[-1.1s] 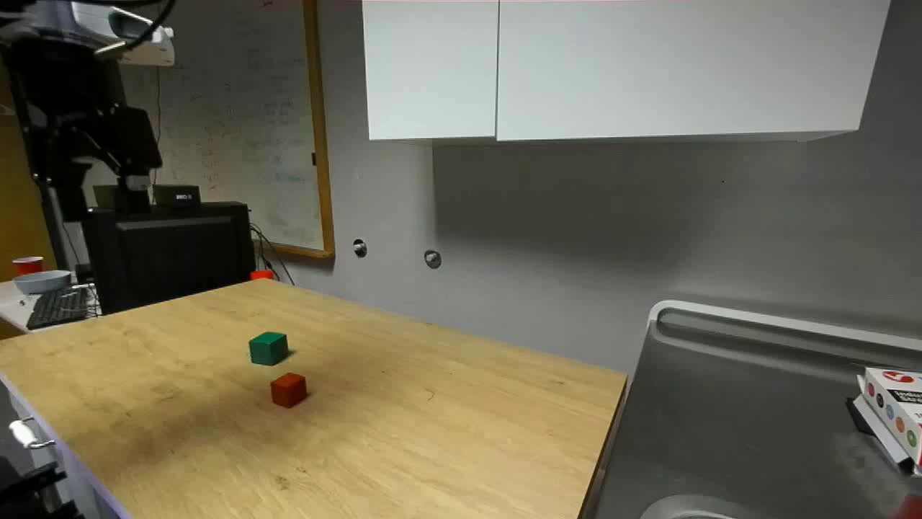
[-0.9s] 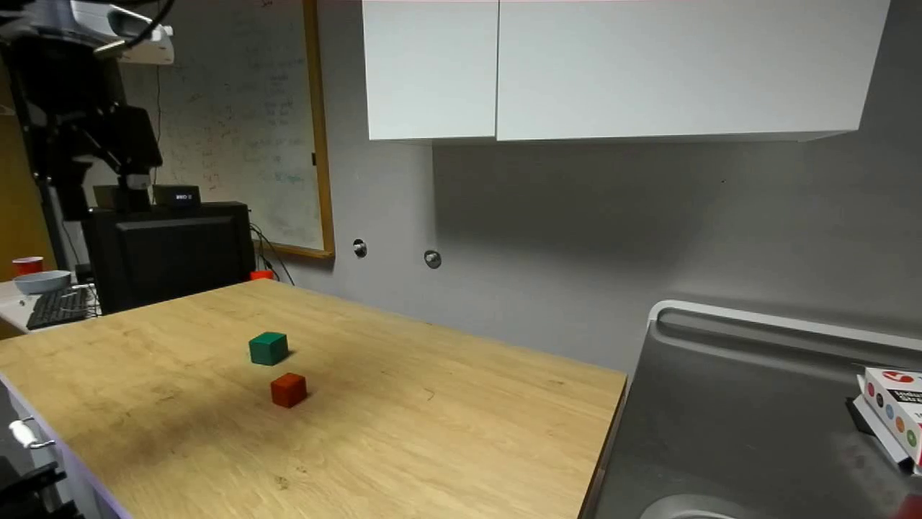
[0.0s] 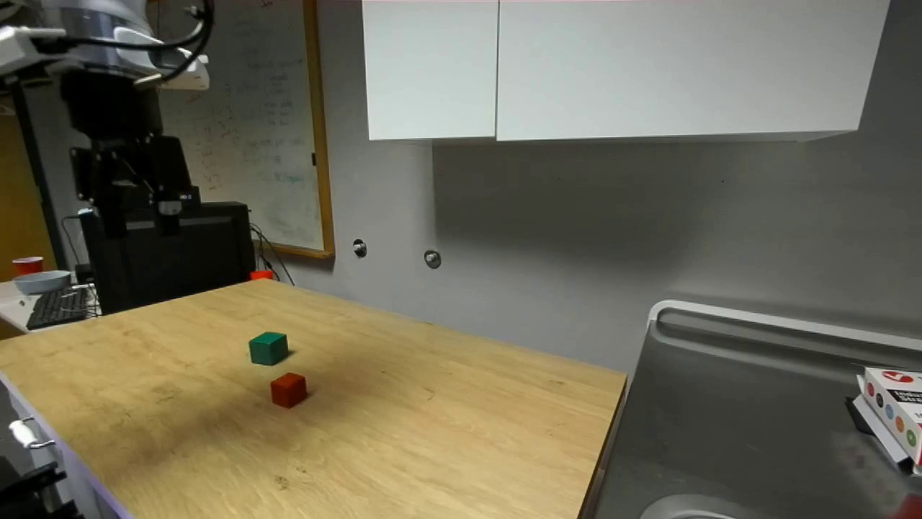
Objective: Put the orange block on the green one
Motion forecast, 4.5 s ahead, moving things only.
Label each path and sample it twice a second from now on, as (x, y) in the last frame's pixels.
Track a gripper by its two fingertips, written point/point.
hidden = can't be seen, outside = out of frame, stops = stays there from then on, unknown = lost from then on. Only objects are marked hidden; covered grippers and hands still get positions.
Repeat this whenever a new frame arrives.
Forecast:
orange block: (288, 389) (288, 389) (288, 389) (288, 389) (288, 389) (290, 390) (301, 373) (312, 334) (299, 312) (282, 316)
gripper: (167, 239)/(116, 241) (244, 291)/(200, 282) (276, 330)/(235, 318) (305, 367)/(263, 353) (312, 393)/(270, 377) (308, 398)/(279, 386) (313, 388)/(294, 381) (328, 337)/(309, 332) (311, 314)/(291, 312) (292, 318)/(272, 317)

